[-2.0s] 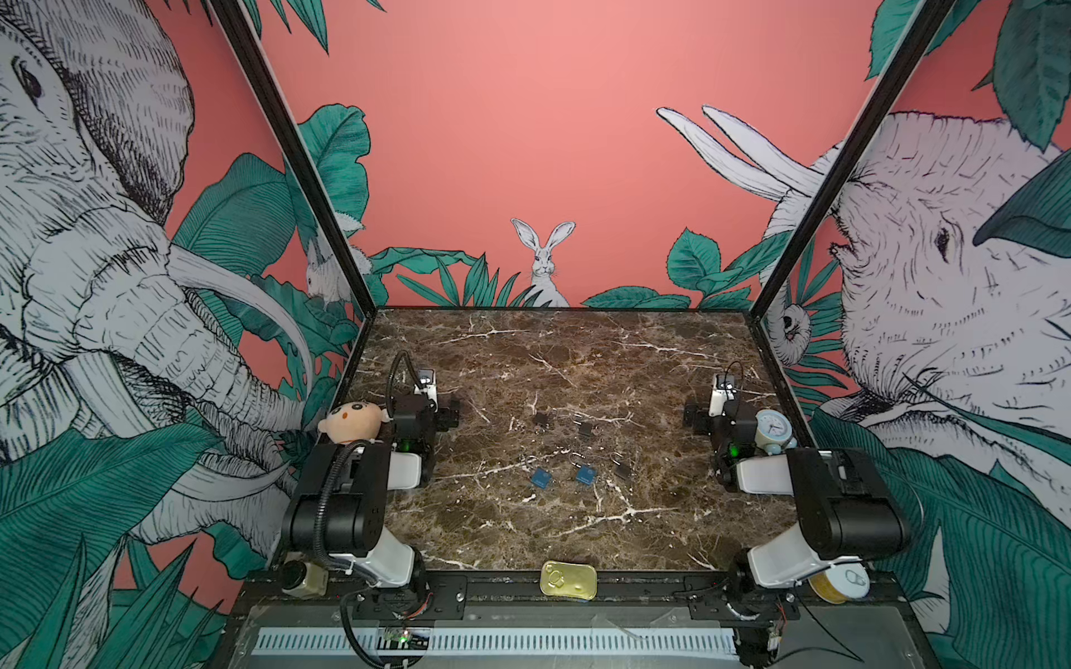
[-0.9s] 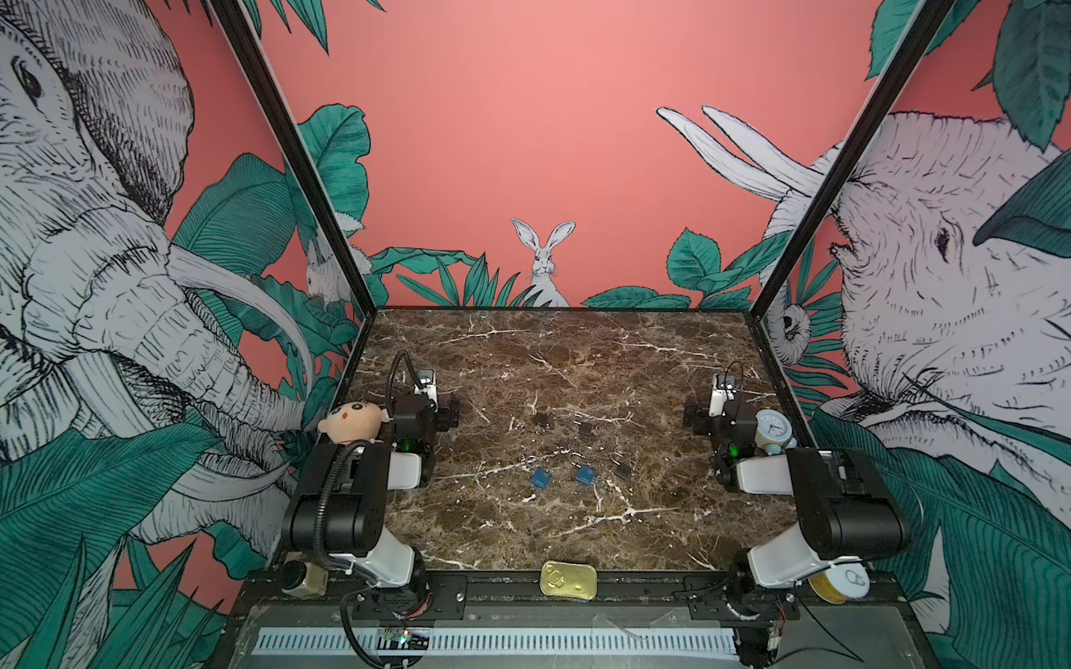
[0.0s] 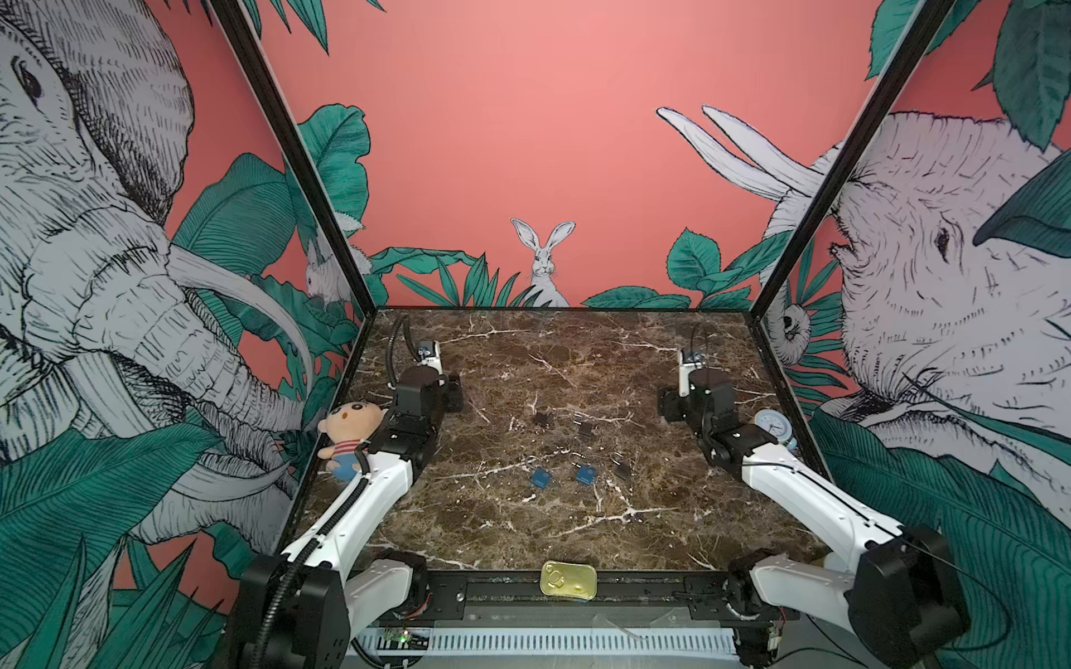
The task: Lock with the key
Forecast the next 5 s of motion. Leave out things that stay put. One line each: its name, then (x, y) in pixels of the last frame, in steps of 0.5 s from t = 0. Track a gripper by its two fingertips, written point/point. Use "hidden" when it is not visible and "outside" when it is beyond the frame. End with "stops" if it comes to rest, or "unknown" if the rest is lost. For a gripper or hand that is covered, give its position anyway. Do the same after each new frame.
robot's left gripper: (431, 376)/(454, 374) (456, 401)/(477, 400) (458, 399)/(480, 398) (459, 399)/(480, 398) (459, 399)/(480, 398) (459, 399)/(480, 398) (459, 400)/(480, 399) (475, 398)/(496, 400) (535, 423)/(550, 425) (570, 417)/(582, 417) (589, 412)/(599, 411)
robot's right gripper: (658, 385)/(689, 383) (616, 445)/(637, 437) (610, 469)/(629, 461) (605, 478)/(624, 470) (611, 480)/(627, 472) (611, 479)/(624, 472) (612, 477)/(621, 472) (603, 448)/(612, 443) (600, 440)/(609, 434) stops

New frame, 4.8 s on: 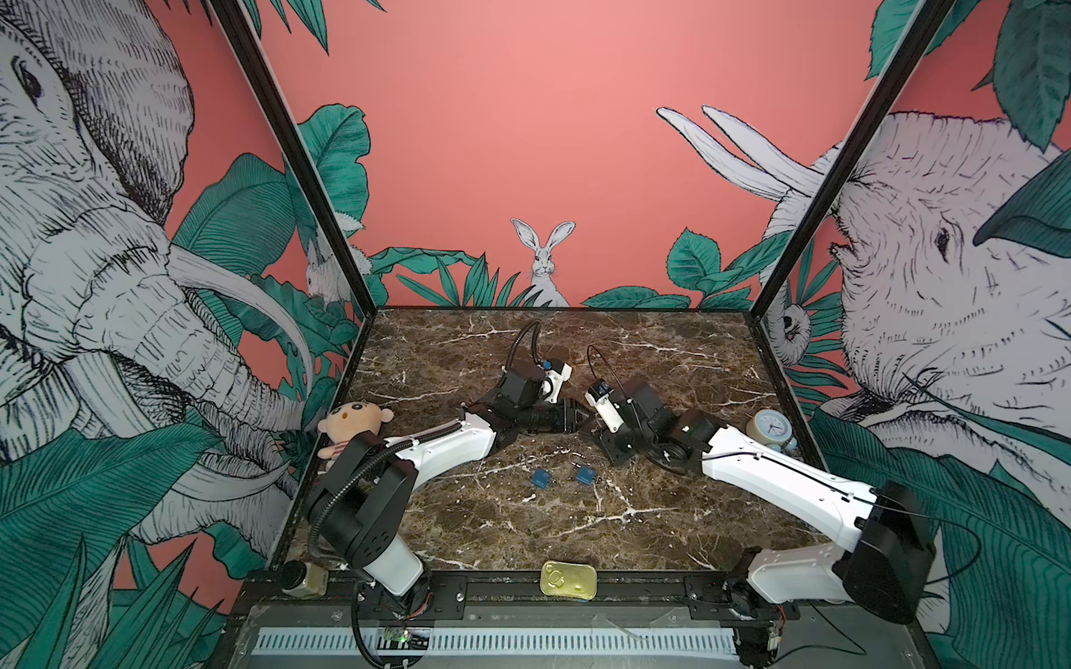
dark grey padlock: (599, 435) (596, 430) (595, 429) (594, 428) (594, 428) (601, 426) (603, 419) (604, 412) stops
robot's left gripper: (582, 417)/(594, 416) (596, 417)/(604, 416) (599, 415)/(605, 415) (602, 415)/(605, 414) (606, 412)/(607, 412) (607, 404)/(608, 404) (609, 391)/(609, 390) (608, 390)/(609, 390) stops
robot's right gripper: (594, 441)/(602, 435) (593, 441)/(601, 435) (592, 441)/(601, 435) (592, 442)/(601, 436) (593, 441)/(601, 435) (597, 431)/(618, 419) (609, 428)/(625, 420) (606, 423)/(617, 417) (603, 415)/(610, 411) stops

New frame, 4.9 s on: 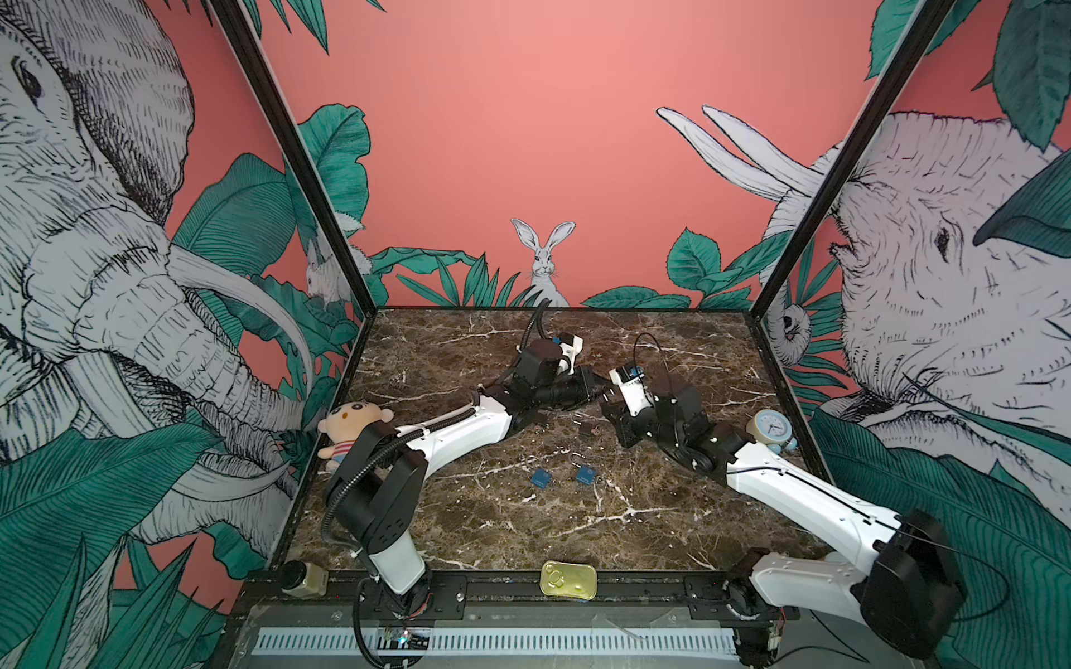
dark grey padlock: (606, 403) (604, 413) (602, 424) (600, 429) (599, 429) (598, 428) stops
robot's left gripper: (611, 385)/(611, 384) (578, 368)/(583, 368) (597, 398)/(599, 399) (598, 406)/(599, 407) (587, 401)/(591, 402) (592, 399)/(596, 400) (593, 406)/(597, 407) (591, 413)/(594, 414) stops
robot's right gripper: (603, 411)/(606, 409) (606, 428)/(608, 426) (601, 438)/(603, 436) stops

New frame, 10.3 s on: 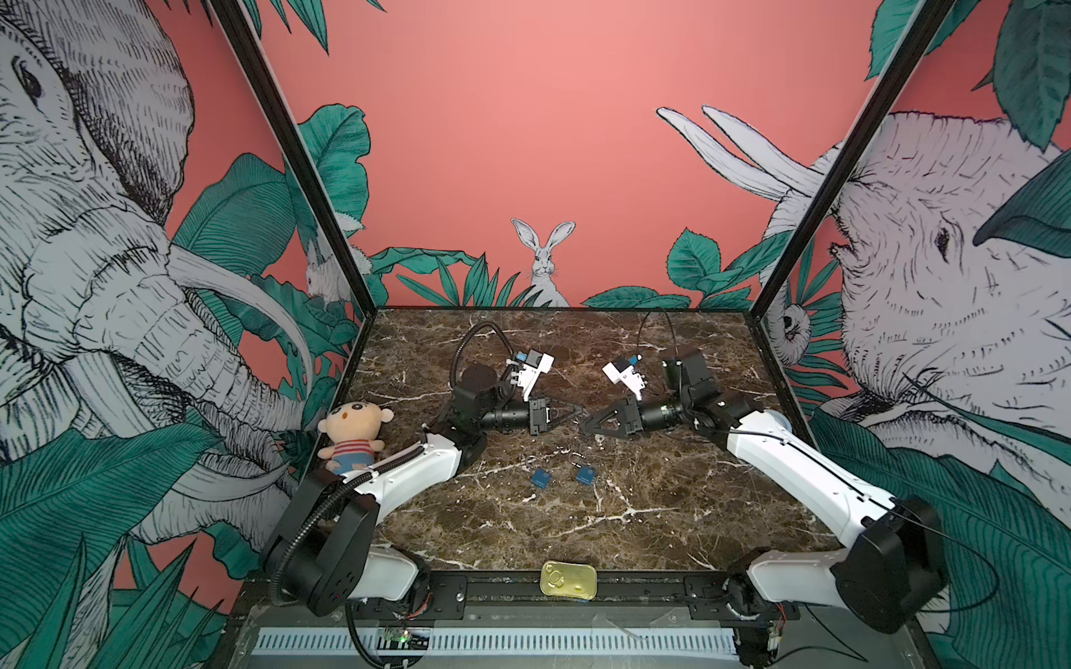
dark grey padlock: (589, 425) (590, 423) (590, 421) (589, 414) (588, 412) (586, 409) (583, 405) stops
small silver key: (599, 437) (599, 435) (599, 432) (599, 426) (599, 424) (596, 420) (593, 416) stops
robot's left gripper: (582, 413)/(583, 414) (584, 416)/(584, 416) (583, 411)/(584, 411) (583, 404)/(585, 404) (583, 406)/(584, 406) (577, 397)/(577, 397) (575, 394)/(575, 394) stops
robot's right gripper: (586, 429)/(587, 430) (587, 428)/(588, 429) (588, 425)/(588, 426) (588, 419)/(588, 419) (587, 420)/(588, 419) (586, 420)/(589, 419) (589, 420)/(592, 419) (591, 415)/(596, 413) stops

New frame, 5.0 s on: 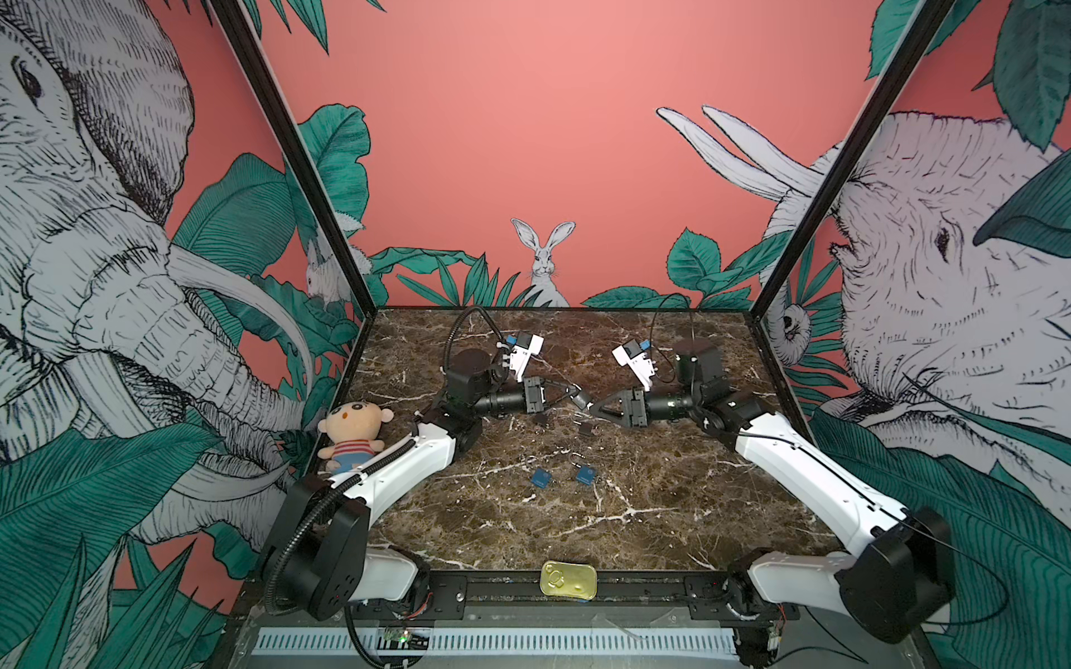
dark grey padlock: (579, 400) (581, 398) (580, 396) (577, 395) (561, 365) (582, 373) (634, 406) (639, 414) (644, 422) (649, 430) (649, 432)
small silver key: (591, 410) (592, 409) (592, 406) (591, 405) (597, 418) (621, 413) (683, 400) (682, 403) (680, 406) (678, 410) (664, 428)
robot's left gripper: (574, 389)/(574, 389) (575, 387)/(575, 387) (572, 383)/(572, 383) (569, 383)/(569, 383) (556, 360)/(556, 360) (579, 367)/(580, 367) (635, 398)/(636, 398) (656, 408)/(657, 408) (652, 421)/(653, 421) (641, 418)/(650, 416) (608, 387)/(617, 385)
robot's right gripper: (590, 412)/(595, 410) (587, 415)/(588, 415) (590, 414)/(590, 414) (592, 415)/(592, 414) (600, 424)/(600, 424) (625, 414)/(625, 414) (683, 399)/(683, 399) (685, 399)/(685, 399) (681, 403)/(681, 403) (677, 411)/(677, 411) (665, 432)/(665, 432)

